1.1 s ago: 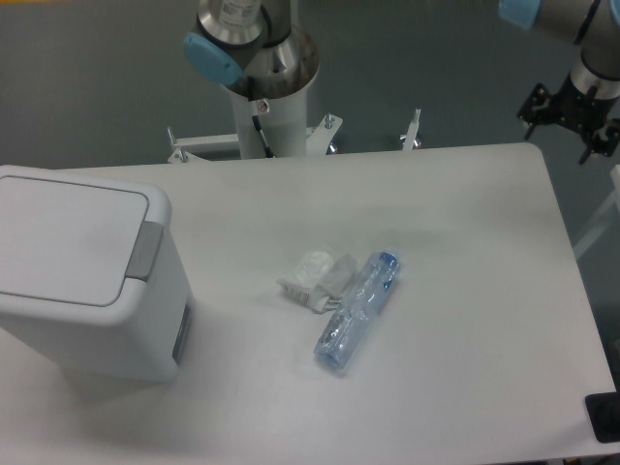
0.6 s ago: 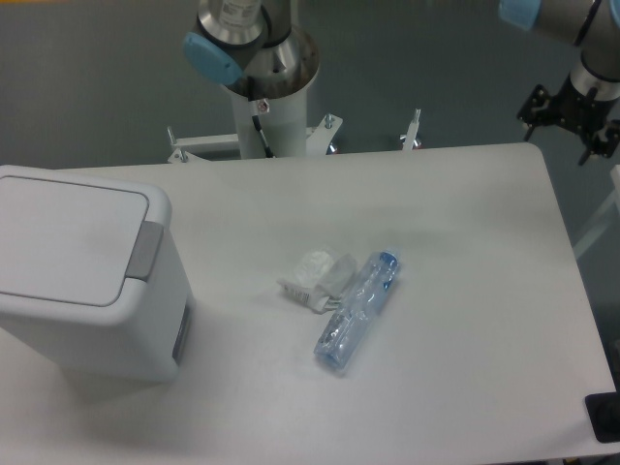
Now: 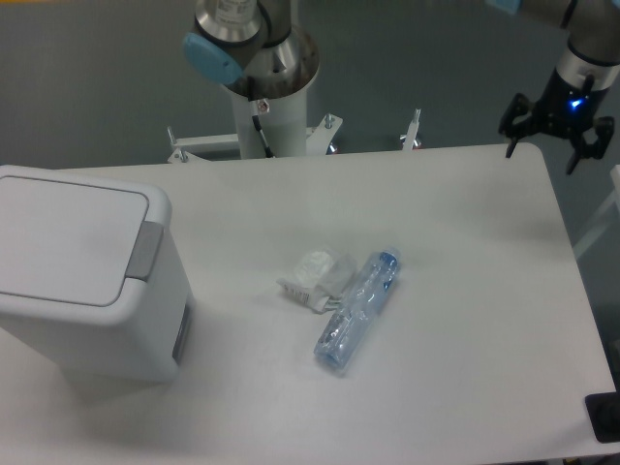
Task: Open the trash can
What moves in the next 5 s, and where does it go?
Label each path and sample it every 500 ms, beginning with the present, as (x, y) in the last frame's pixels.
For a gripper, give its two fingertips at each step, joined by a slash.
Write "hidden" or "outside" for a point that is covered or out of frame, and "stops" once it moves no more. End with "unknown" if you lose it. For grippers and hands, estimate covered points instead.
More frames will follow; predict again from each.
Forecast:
white trash can lid: (64, 240) (64, 240) (64, 240) (64, 240) (64, 240) (64, 240) (64, 240) (64, 240) (37, 207) (8, 182) (5, 197)
gripper: (565, 172)/(508, 158) (539, 196)/(481, 183) (466, 230)/(403, 224) (327, 262)/(257, 254) (274, 264)/(202, 258) (207, 273)/(133, 261) (210, 289)/(134, 276) (216, 288)/(143, 277) (217, 288)/(144, 277) (217, 287)/(143, 276) (307, 278)/(234, 272)

